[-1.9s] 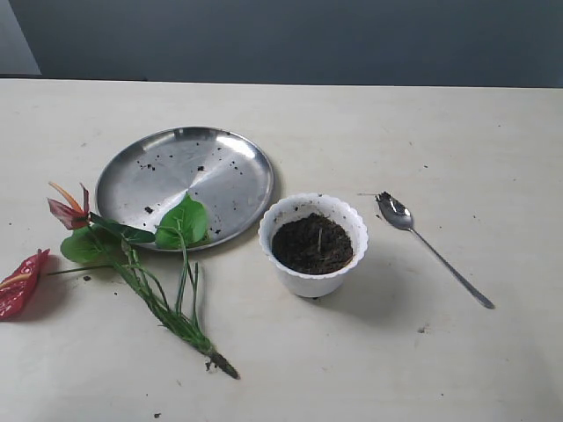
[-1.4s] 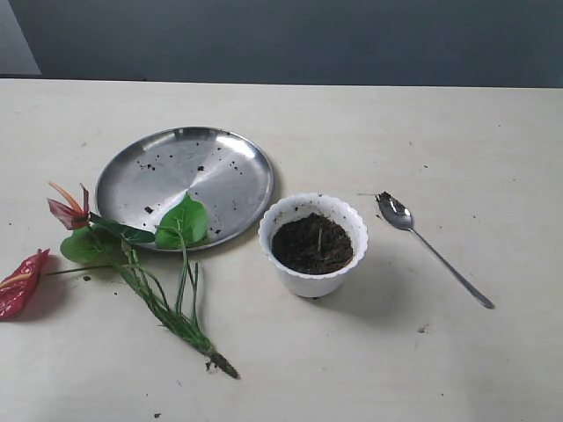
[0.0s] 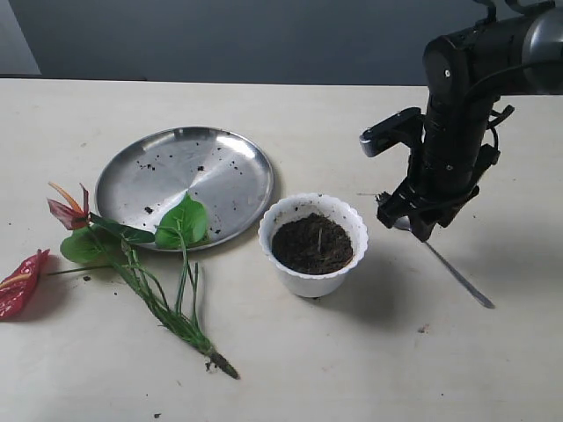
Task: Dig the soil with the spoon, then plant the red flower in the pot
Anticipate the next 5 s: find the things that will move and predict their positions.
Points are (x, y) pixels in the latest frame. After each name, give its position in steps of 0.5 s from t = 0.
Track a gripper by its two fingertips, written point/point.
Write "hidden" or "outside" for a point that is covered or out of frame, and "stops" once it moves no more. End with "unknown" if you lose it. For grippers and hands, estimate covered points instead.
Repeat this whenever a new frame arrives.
metal spoon: (428, 244) (428, 244) (425, 246) (427, 235) (445, 163) hidden (403, 169) (388, 162) (364, 184) (360, 168) (352, 170)
black robot gripper: (422, 241)/(443, 226) (421, 254)/(439, 239) (420, 261)/(433, 249) (428, 245)/(433, 240) (446, 174)/(451, 169) (378, 153)/(384, 147) (361, 189)/(358, 182) (351, 201)/(345, 194) (342, 215)/(336, 208) (338, 199)/(332, 193) (332, 201)/(326, 195)

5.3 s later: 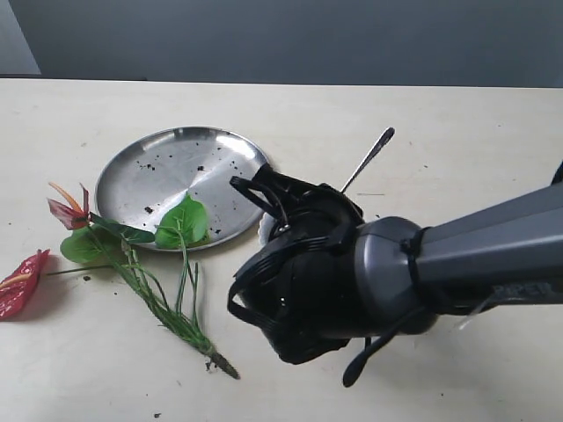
metal spoon: (345, 188) (345, 165) hidden hidden (194, 169) (189, 181) (188, 184) (188, 184) (188, 184) (188, 184) hidden
black robot gripper: (325, 217)/(319, 211) (325, 194)/(318, 188) (285, 137)/(289, 130) (246, 154)/(250, 147) (207, 171)/(210, 164) (196, 189)/(203, 173) (154, 176)/(172, 161) (143, 227)/(168, 211) (148, 273)/(167, 254) (137, 262)/(157, 247) (140, 300)/(151, 292)

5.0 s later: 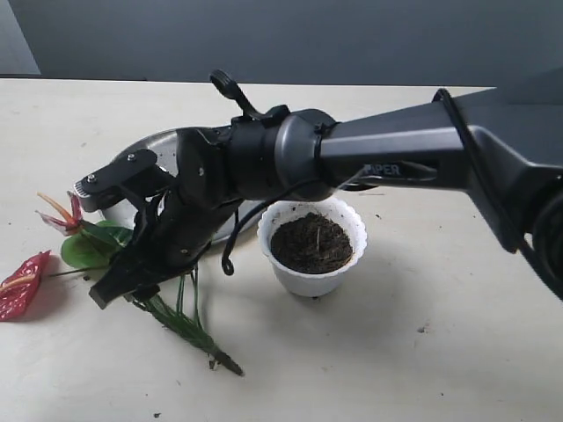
red flower with green leaves: (123, 272) (125, 164) (128, 57) (301, 37) (321, 68) (305, 85) (308, 97) (284, 107) (292, 104) (292, 102) (274, 108)
black robot gripper: (140, 300)/(151, 292) (143, 203)/(143, 192) (147, 105)/(135, 92) (309, 89)/(295, 74) (325, 135)/(311, 121) (312, 162)/(298, 150) (318, 176)/(303, 166) (304, 184)/(312, 178) (310, 186)/(318, 181) (305, 194)/(322, 187) (302, 207)/(328, 198)

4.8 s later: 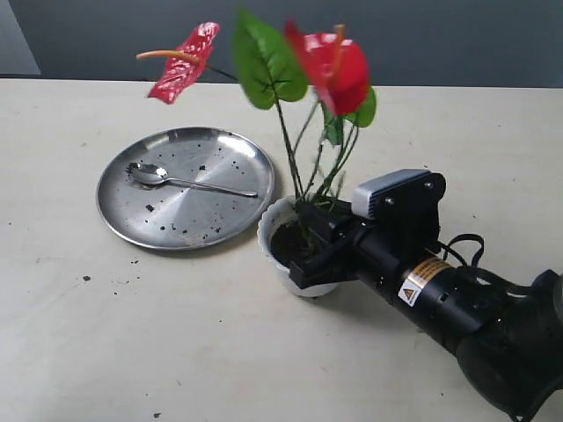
red flower with green leaves: (292, 100) (247, 120) stops
black robot gripper: (299, 206)/(326, 197) (307, 208)/(330, 200) (400, 108)/(427, 93) outside outside outside outside outside outside outside outside

